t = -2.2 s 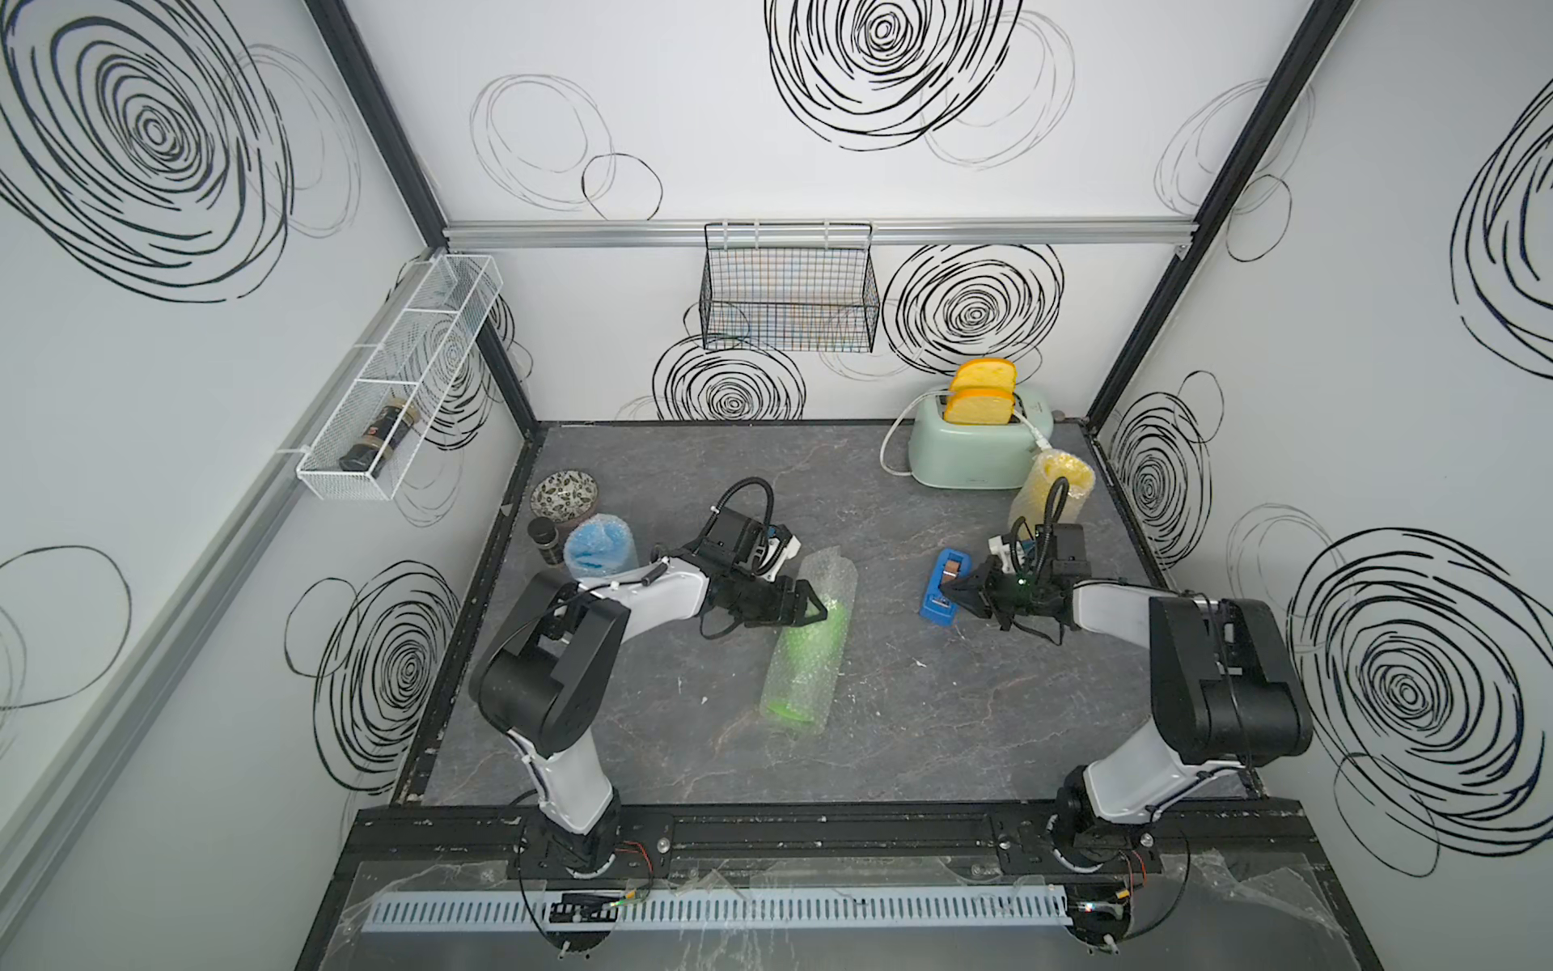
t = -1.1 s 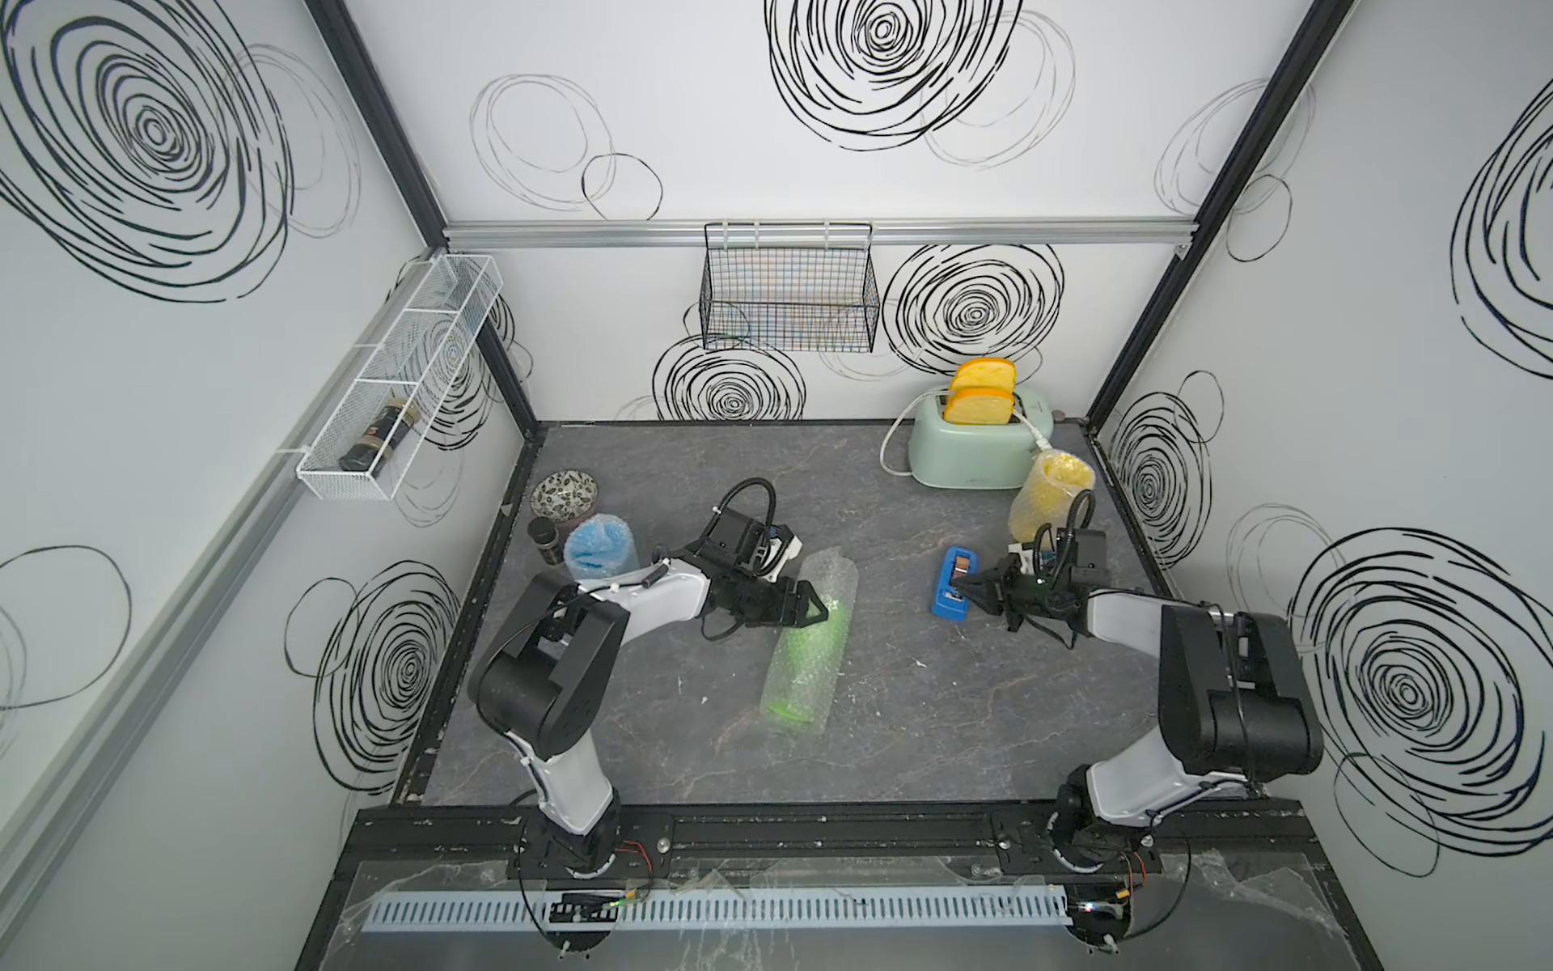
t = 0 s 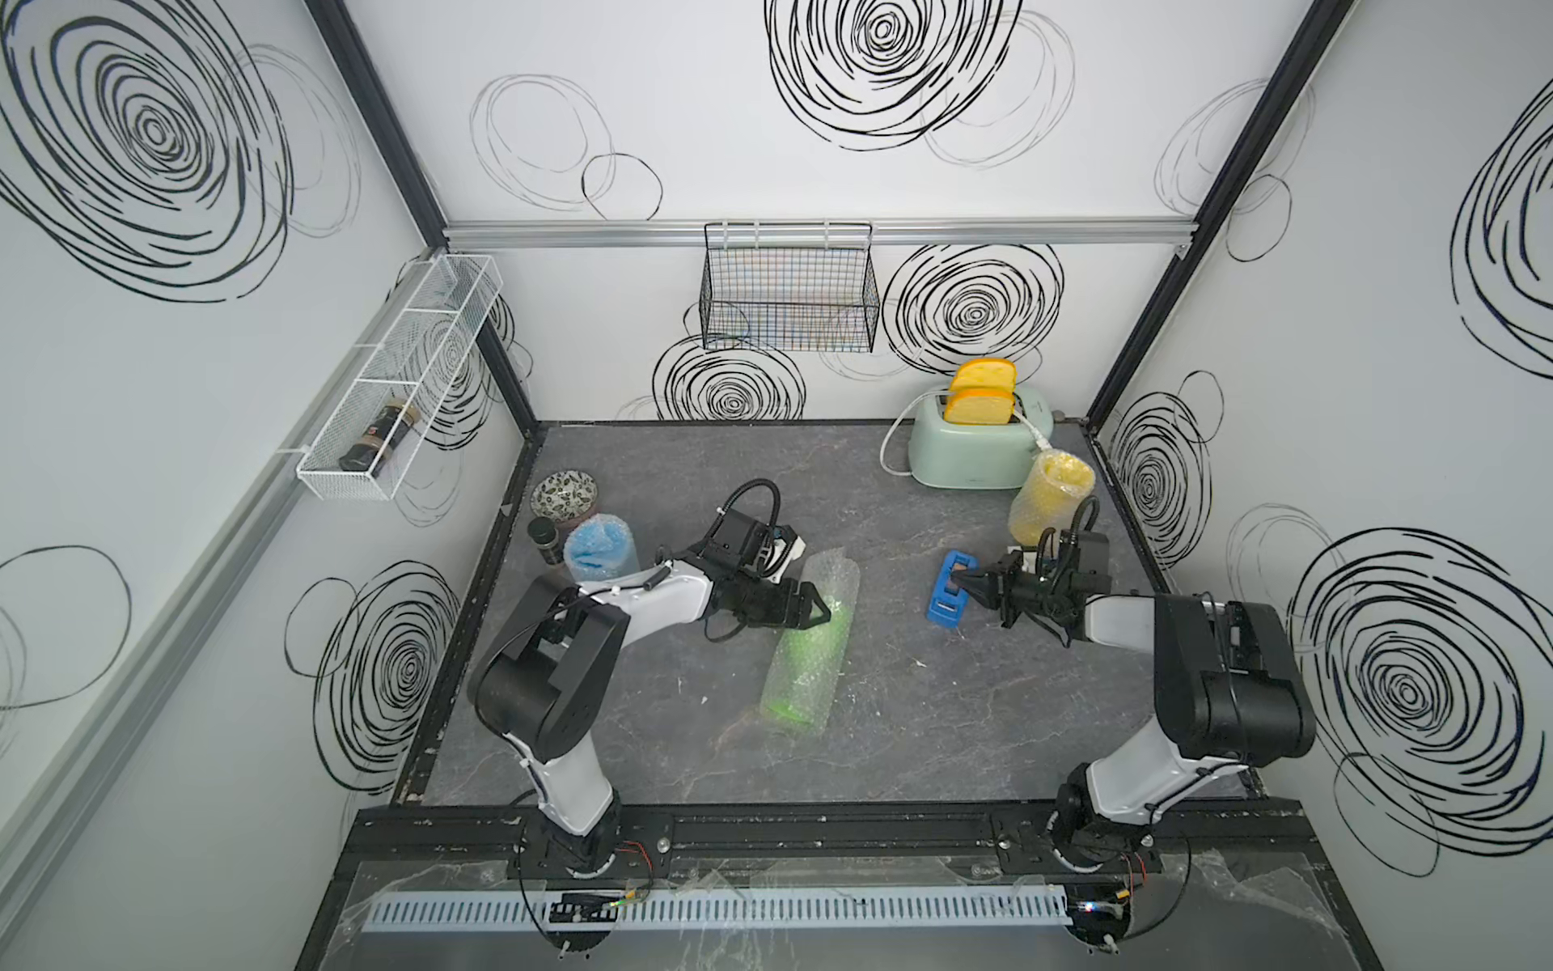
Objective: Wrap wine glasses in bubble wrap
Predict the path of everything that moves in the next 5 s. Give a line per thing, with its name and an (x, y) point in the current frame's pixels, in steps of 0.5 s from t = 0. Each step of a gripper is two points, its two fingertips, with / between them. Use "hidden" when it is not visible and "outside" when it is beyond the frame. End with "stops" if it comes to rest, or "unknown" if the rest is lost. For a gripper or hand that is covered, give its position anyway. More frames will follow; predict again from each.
blue tape dispenser: (951, 587) (947, 590) (948, 588) (947, 590) (948, 590) (945, 594) (942, 597) (941, 598) (941, 599) (940, 605) (937, 615)
robot's right gripper: (952, 575)/(952, 576) (950, 568)/(950, 569) (952, 559)/(952, 561) (954, 555)/(954, 557) (957, 547)/(957, 548) (940, 568)/(940, 570) (921, 629)/(922, 631) (916, 645)/(917, 646) (901, 645)/(902, 646) (850, 650)/(851, 650) (828, 662)/(829, 661)

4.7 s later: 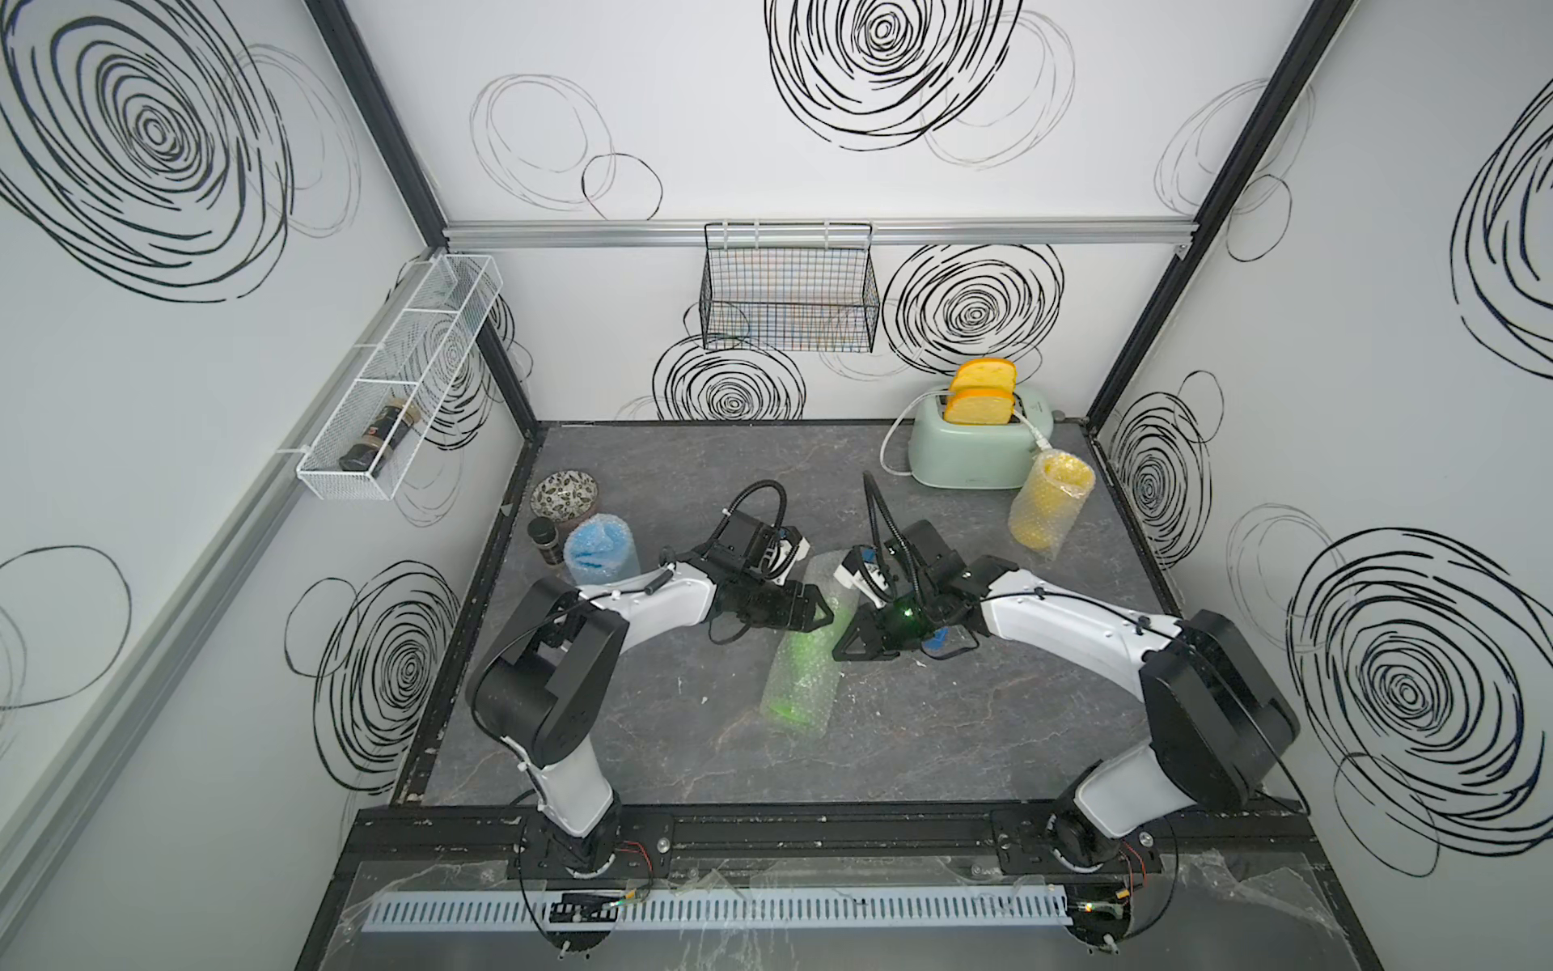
green wine glass in bubble wrap: (811, 643) (811, 643) (811, 643) (811, 643) (811, 643) (811, 643) (810, 644) (808, 646) (808, 646) (806, 641) (835, 600)
robot's right gripper: (835, 657)/(836, 657) (832, 665)/(833, 665) (826, 656)/(835, 656) (826, 653)/(842, 654) (848, 649)/(865, 649) (826, 654)/(831, 654) (835, 654)/(841, 655) (833, 657)/(838, 659) (840, 634)/(861, 640) (824, 628)/(841, 635) (827, 581)/(844, 579)

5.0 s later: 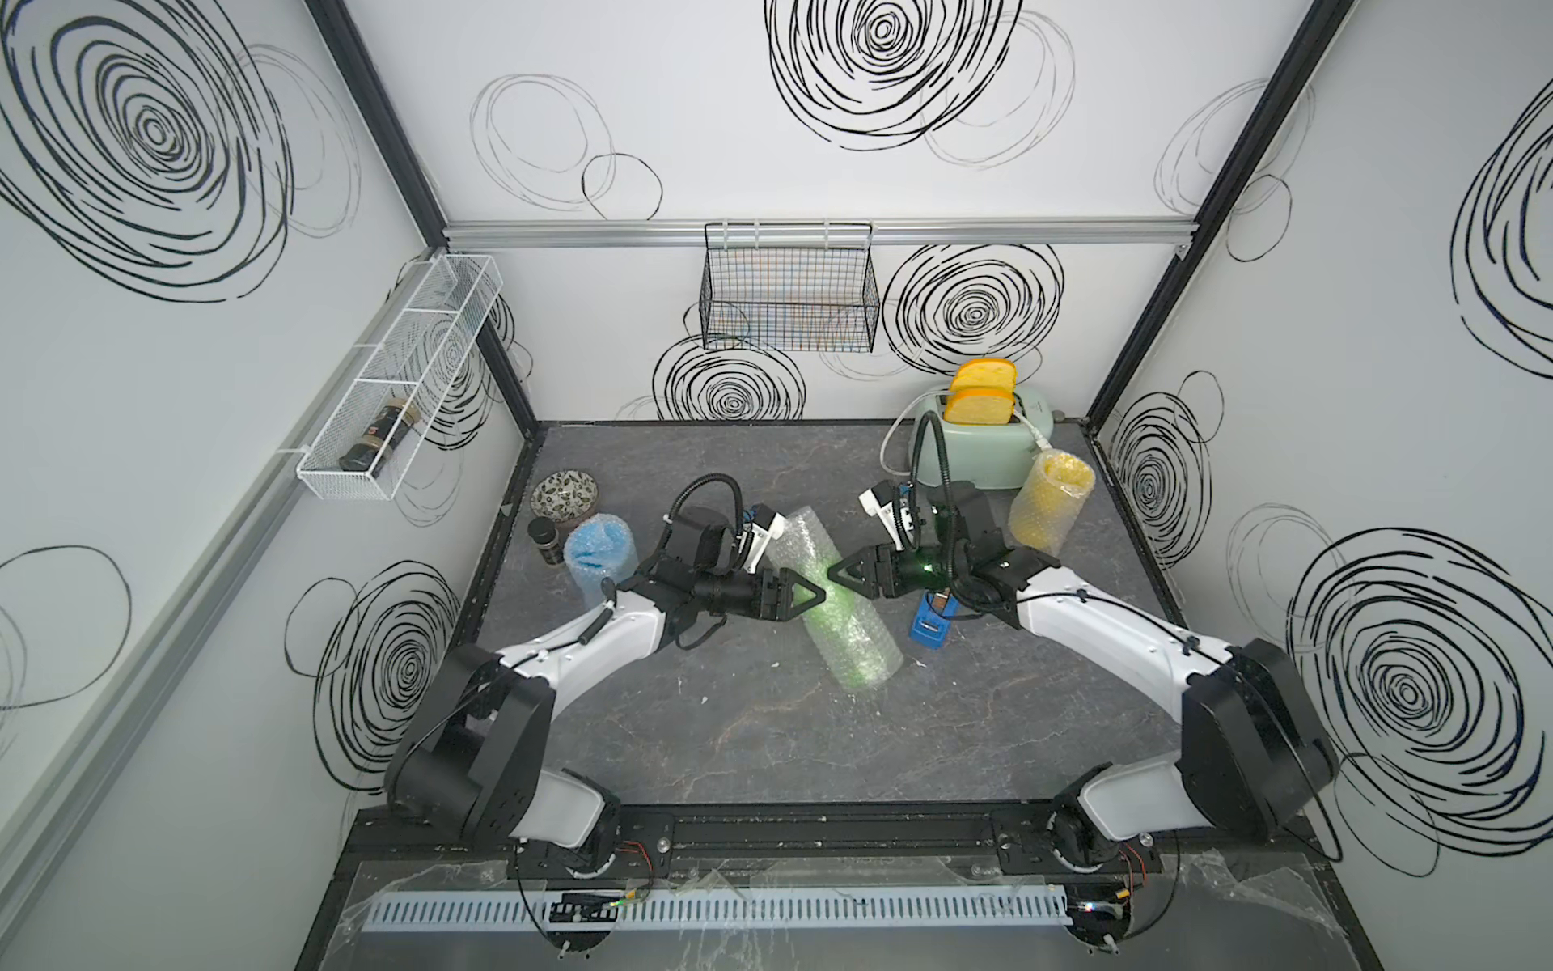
green wine glass in bubble wrap: (835, 600) (830, 591) (813, 604) (802, 608) (794, 609) (788, 611) (783, 613) (781, 616) (792, 625) (803, 634) (823, 633)
robot's left gripper: (799, 594)/(825, 597) (797, 587)/(821, 614) (804, 591)/(824, 634) (779, 598)/(804, 642) (741, 591)/(773, 626) (747, 587)/(777, 605) (758, 584)/(779, 595) (756, 581)/(776, 594) (758, 585)/(777, 598) (754, 606)/(773, 618) (762, 600)/(775, 608)
robot's right gripper: (827, 577)/(844, 573) (828, 577)/(843, 564) (840, 641)/(857, 628) (835, 633)/(853, 620) (833, 624)/(852, 609) (800, 601)/(820, 590) (787, 605)/(808, 595) (836, 546)/(857, 542) (774, 582)/(790, 577) (777, 610)/(795, 600) (786, 613)/(808, 603)

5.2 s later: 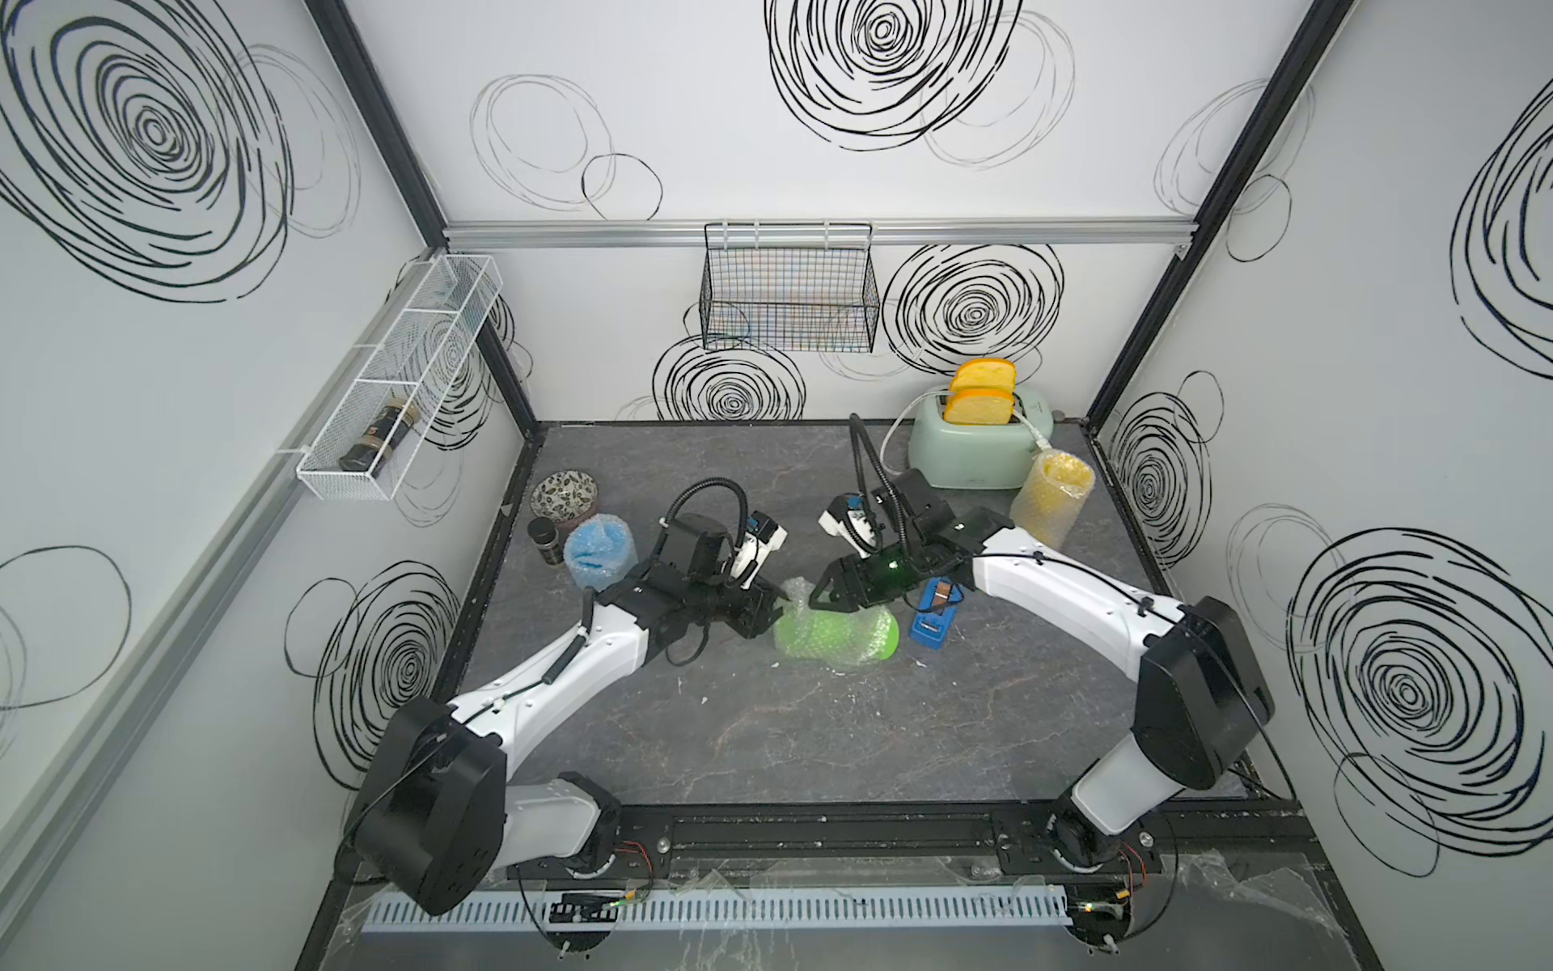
green wine glass in bubble wrap: (832, 631) (873, 636) (880, 636) (878, 633) (878, 619) (870, 617) (859, 617) (854, 626) (849, 629) stops
robot's left gripper: (776, 591)/(793, 603) (824, 593)/(840, 606) (837, 598)/(853, 611) (838, 599)/(854, 611) (843, 590)/(859, 603) (821, 572)/(845, 589) (788, 574)/(818, 589) (817, 604)/(838, 610) (825, 602)/(831, 605) (813, 606)/(816, 608) (813, 609)/(818, 612)
robot's right gripper: (808, 603)/(830, 598) (869, 595)/(891, 601) (926, 598)/(949, 608) (938, 639)/(947, 644) (923, 647)/(925, 648) (906, 664)/(907, 666) (901, 668)/(902, 669) (892, 674)/(893, 675) (904, 664)/(917, 675) (857, 594)/(874, 604) (829, 603)/(854, 610)

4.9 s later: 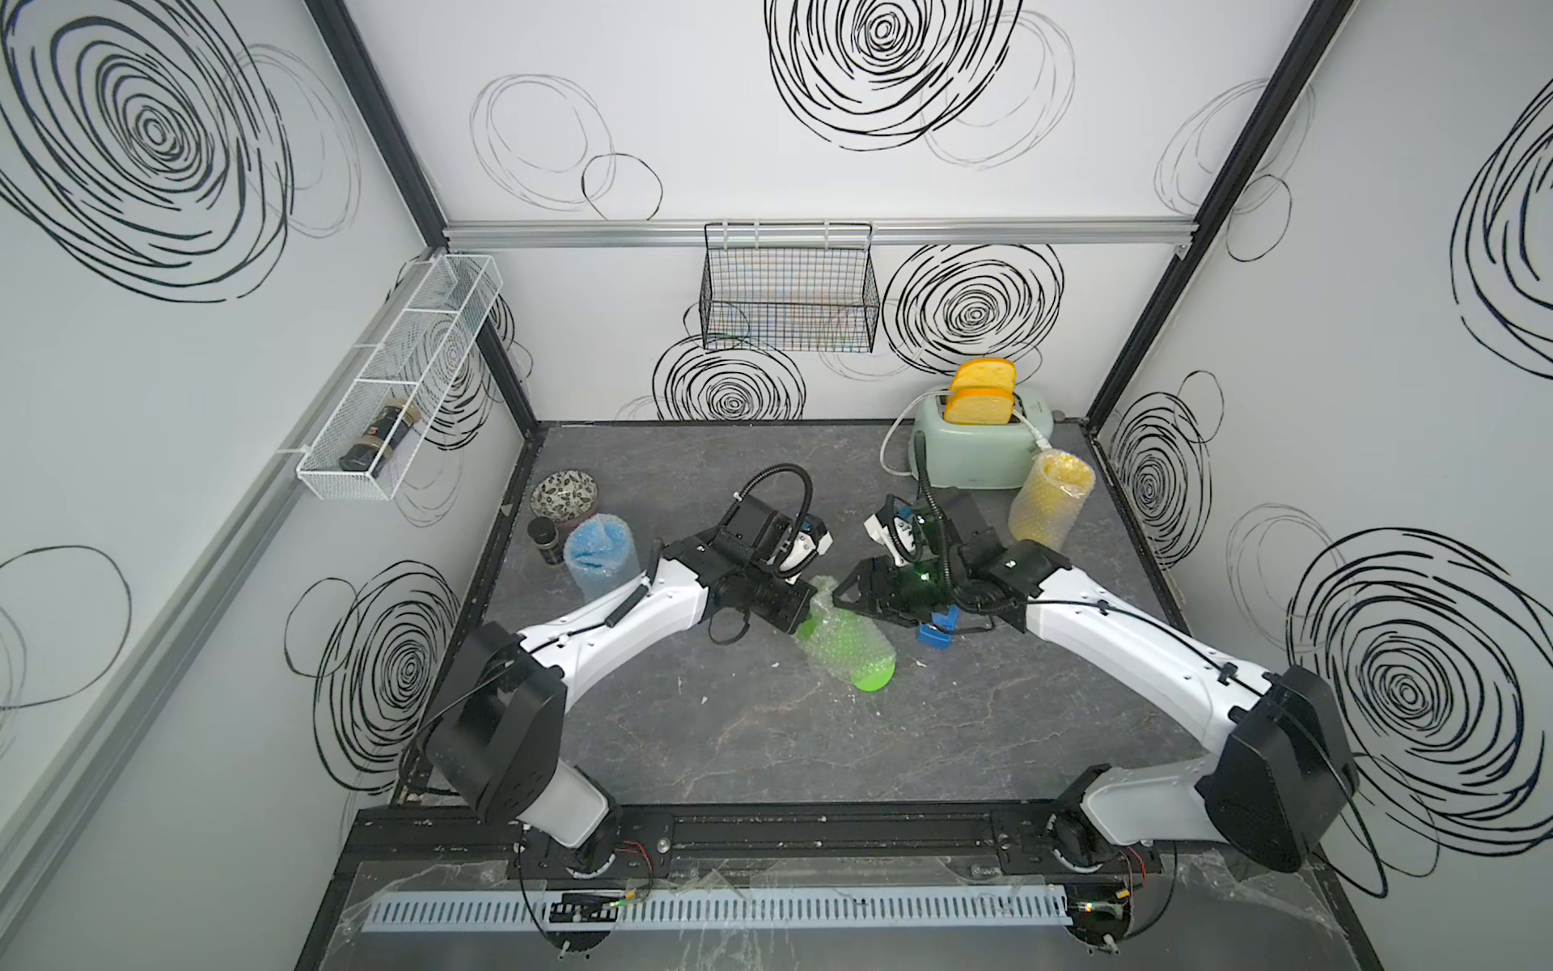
green wine glass in bubble wrap: (842, 636) (842, 638) (830, 661) (817, 685) (806, 706) (805, 704) (807, 703) (811, 689) (811, 666) (788, 674) (786, 664)
robot's left gripper: (813, 609)/(818, 612) (812, 605)/(832, 616) (807, 576)/(839, 597) (774, 610)/(797, 670) (780, 710)/(761, 785) (791, 717)/(774, 780) (783, 709)/(772, 760) (784, 700)/(774, 741) (788, 646)/(780, 702) (753, 660)/(747, 720) (762, 633)/(756, 687)
robot's right gripper: (829, 601)/(854, 610) (843, 604)/(858, 607) (869, 637)/(882, 638) (840, 618)/(861, 618) (828, 630)/(846, 629) (827, 625)/(838, 627) (818, 657)/(824, 658) (810, 664)/(818, 665) (801, 632)/(815, 629) (783, 657)/(799, 651) (770, 651)/(787, 645)

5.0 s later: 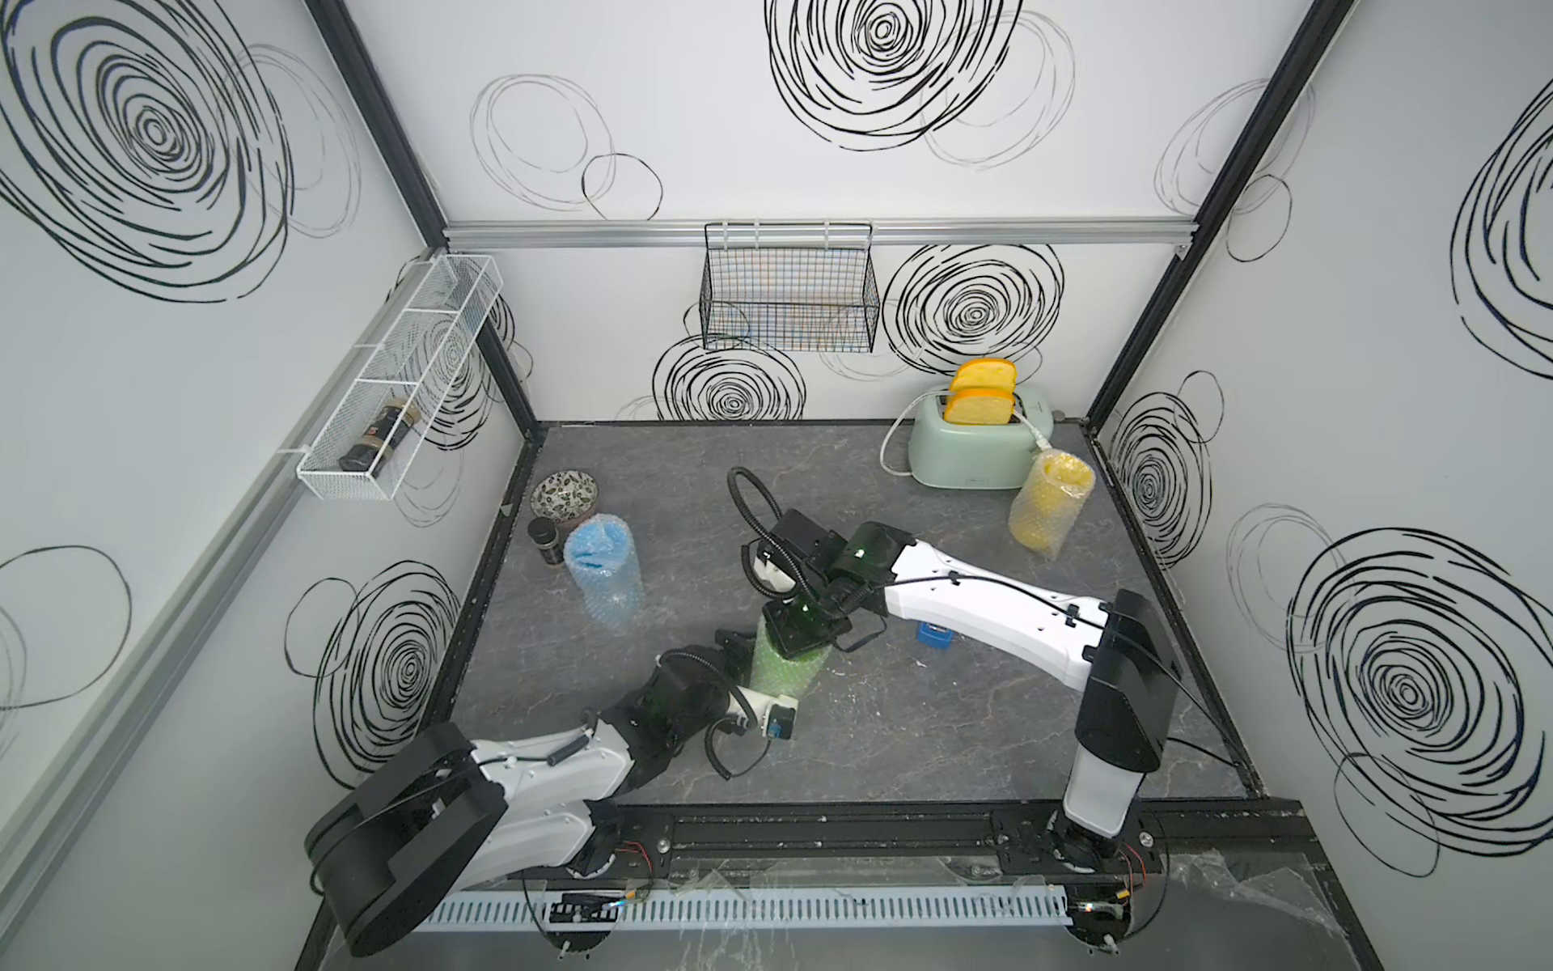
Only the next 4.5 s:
green wine glass in bubble wrap: (786, 663) (762, 668) (762, 661) (823, 601) (866, 525) stops
robot's left gripper: (761, 633)/(754, 687) (731, 644)/(717, 696) (677, 636)/(662, 694) (675, 618)/(685, 681) (680, 555)/(728, 596) (683, 558)/(733, 592) (670, 559)/(722, 585) (648, 551)/(701, 574) (646, 543)/(702, 564) (651, 540)/(707, 560)
robot's right gripper: (769, 651)/(786, 645) (760, 657)/(777, 650) (769, 639)/(785, 631) (824, 585)/(841, 578) (858, 505)/(885, 497) (863, 491)/(893, 485) (910, 457)/(965, 454) (1025, 541)/(1086, 558) (1032, 580)/(1093, 596) (1035, 562)/(1092, 578)

